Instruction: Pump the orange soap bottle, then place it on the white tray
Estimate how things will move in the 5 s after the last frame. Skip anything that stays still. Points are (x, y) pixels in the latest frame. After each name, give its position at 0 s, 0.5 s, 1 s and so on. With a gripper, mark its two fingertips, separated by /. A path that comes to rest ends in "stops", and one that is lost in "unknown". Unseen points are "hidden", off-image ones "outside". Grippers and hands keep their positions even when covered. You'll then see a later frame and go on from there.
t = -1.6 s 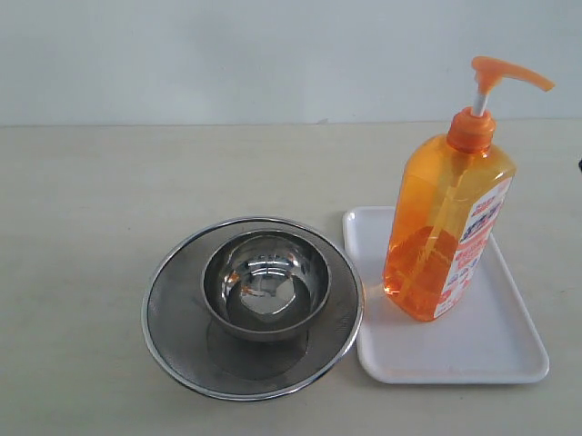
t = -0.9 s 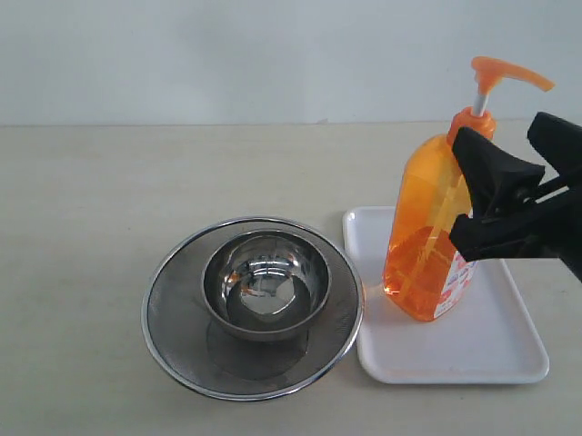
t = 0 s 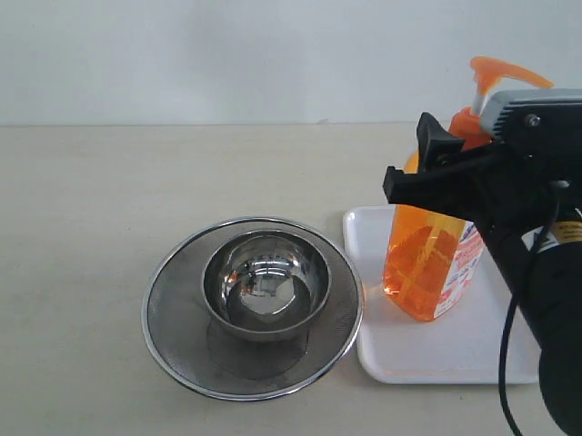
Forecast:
orange soap pump bottle: (449, 213) (447, 212) (449, 207) (467, 186) (461, 187) (449, 195) (437, 202) stops
robot's right gripper: (422, 123)/(490, 121) (447, 124)/(489, 125) (435, 122)/(477, 119) (460, 91)/(502, 82) (445, 108)/(478, 93) (414, 126)/(441, 109) (414, 127)/(442, 109) (415, 129)/(443, 111) (406, 143)/(483, 107) (410, 138)/(492, 102) (458, 208)/(550, 171)

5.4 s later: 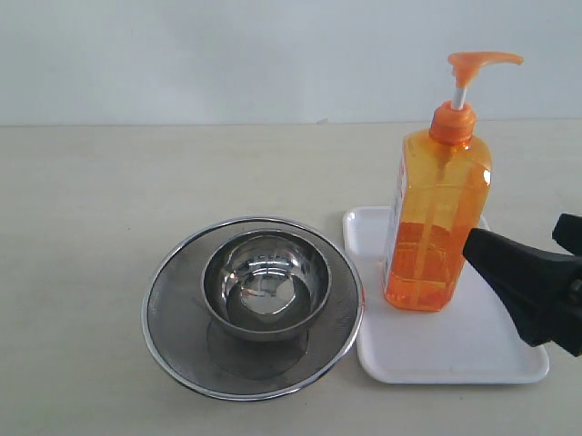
robot's right gripper: (470, 242)/(555, 225) (470, 241)/(554, 226) (541, 236)/outside (574, 280)/outside (580, 272)/outside outside outside outside outside stops

